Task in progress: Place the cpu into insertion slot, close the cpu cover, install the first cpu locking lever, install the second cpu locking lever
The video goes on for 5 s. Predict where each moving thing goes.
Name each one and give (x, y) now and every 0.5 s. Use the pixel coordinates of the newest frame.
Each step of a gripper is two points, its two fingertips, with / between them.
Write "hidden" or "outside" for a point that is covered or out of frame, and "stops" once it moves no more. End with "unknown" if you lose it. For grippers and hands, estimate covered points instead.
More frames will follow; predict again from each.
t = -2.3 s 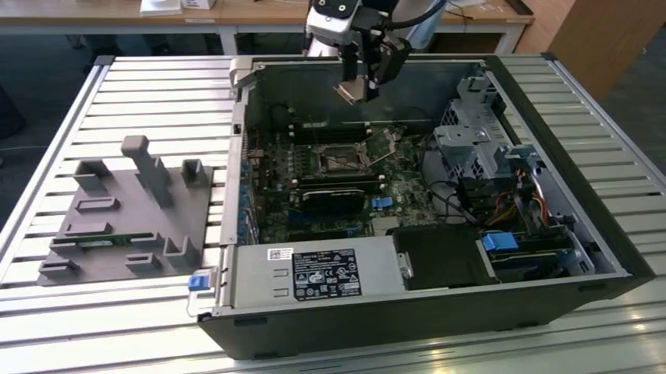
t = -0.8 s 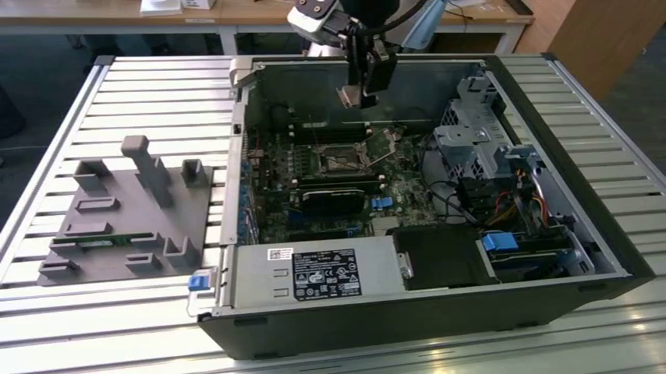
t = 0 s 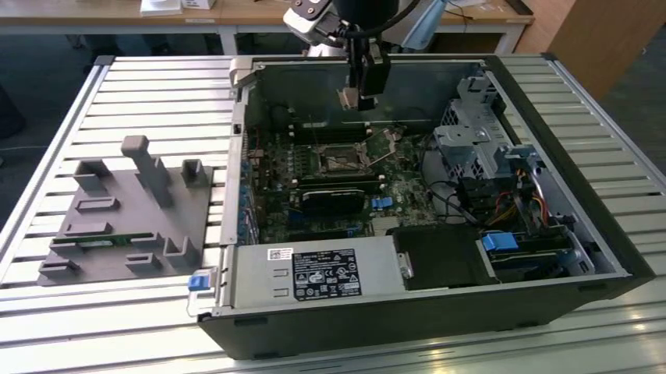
square silver CPU chip: (357, 98) (358, 101) (359, 105) (358, 109) (357, 114) (356, 118) (355, 123) (354, 126) (354, 130) (353, 134) (353, 138)
gripper: (363, 120)/(356, 101) (362, 125)/(355, 105) (363, 128)/(356, 108) (361, 131)/(355, 111) (360, 134)/(354, 115) (360, 138)/(354, 119) (359, 142)/(354, 123) (358, 146)/(353, 126) (357, 150)/(353, 130) (357, 154)/(353, 135) (356, 157)/(352, 138)

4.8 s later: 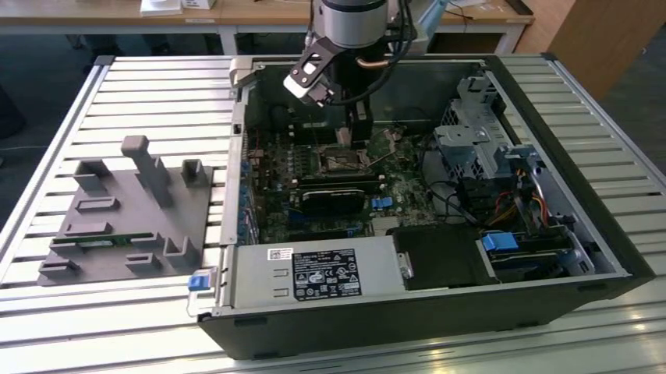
square silver CPU chip: (353, 136) (352, 140) (351, 144) (351, 146) (351, 148) (350, 149) (350, 150) stops
gripper: (356, 156)/(352, 137) (356, 159)/(352, 140) (355, 162)/(351, 143) (354, 164)/(351, 145) (354, 164)/(350, 146) (353, 165)/(350, 146) (353, 167)/(349, 148) stops

